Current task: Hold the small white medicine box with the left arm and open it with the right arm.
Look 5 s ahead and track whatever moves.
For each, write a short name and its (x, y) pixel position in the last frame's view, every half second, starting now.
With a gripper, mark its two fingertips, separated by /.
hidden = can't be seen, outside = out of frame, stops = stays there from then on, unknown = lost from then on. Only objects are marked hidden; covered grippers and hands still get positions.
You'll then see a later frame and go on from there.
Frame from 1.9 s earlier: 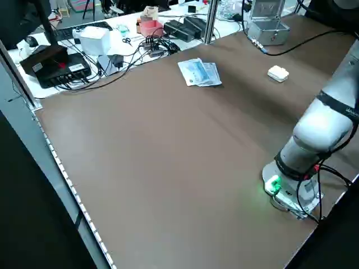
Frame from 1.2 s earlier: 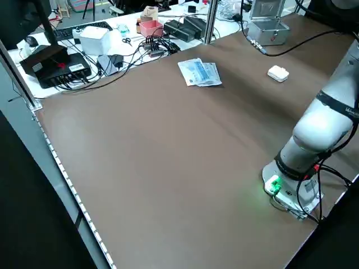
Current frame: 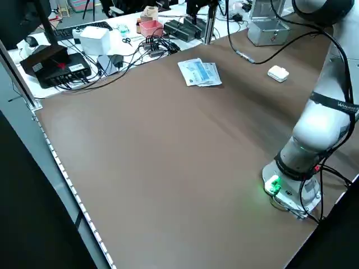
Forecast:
left gripper: (194, 25)/(212, 20) (189, 26)/(207, 22) (187, 29)/(203, 25) (199, 36)/(213, 31) (210, 44)/(222, 38) (225, 54)/(235, 46) (244, 65)/(253, 55) (259, 74)/(267, 62) (270, 80)/(276, 66) (274, 82)/(279, 68) (273, 81)/(277, 69)
right gripper: outside outside outside outside outside (292, 39)/(302, 43) (290, 44)/(300, 48) (289, 50)/(298, 53) (290, 56)/(295, 59) (290, 61)/(293, 62) (290, 63)/(293, 65)

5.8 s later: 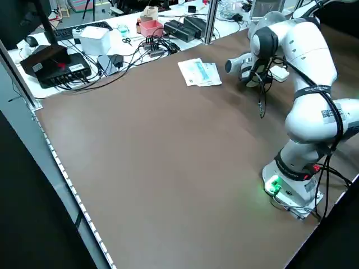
left gripper: (273, 79)/(275, 72) (273, 79)/(275, 72) (273, 79)/(275, 72) (273, 79)/(275, 72) (273, 79)/(275, 72) (273, 79)/(275, 72) (273, 79)/(275, 72) (273, 79)/(276, 70) (270, 78)/(274, 66) (259, 71)/(264, 59) (245, 66)/(251, 55)
right gripper: (291, 68)/(293, 68) (290, 68)/(292, 69) (289, 69)/(291, 69) (288, 68)/(290, 69) (286, 66)/(288, 67) (285, 67)/(287, 67) (284, 67)/(286, 68) (283, 67)/(285, 68) (282, 68)/(284, 68) (280, 70)/(281, 71) (278, 72)/(280, 73)

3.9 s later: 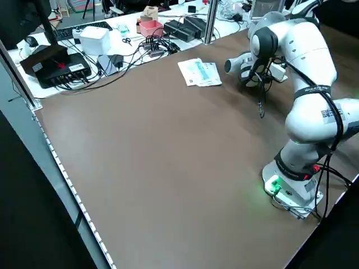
left gripper: (273, 80)/(277, 68) (262, 73)/(267, 61) (250, 67)/(256, 55) (232, 66)/(237, 55) (215, 65)/(218, 55) (200, 63)/(203, 53) (191, 55)/(202, 49) (182, 48)/(201, 44) (180, 39)/(200, 39) (185, 30)/(205, 29) (189, 24)/(207, 21)
right gripper: (283, 67)/(284, 68) (280, 70)/(282, 70) (278, 72)/(280, 73) (277, 74)/(279, 74) (276, 75)/(278, 76) (275, 75)/(277, 76) (277, 67)/(279, 68) (278, 59)/(281, 59) (283, 36)/(285, 36) outside outside

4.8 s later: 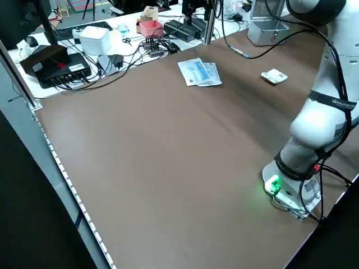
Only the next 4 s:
left gripper: (190, 25)/(208, 22) (187, 23)/(205, 19) (184, 21)/(201, 15) (183, 18)/(199, 12) (187, 15)/(204, 10) (191, 12)/(208, 7) (194, 8)/(211, 3) (194, 3)/(211, 0) (194, 2)/(211, 0)

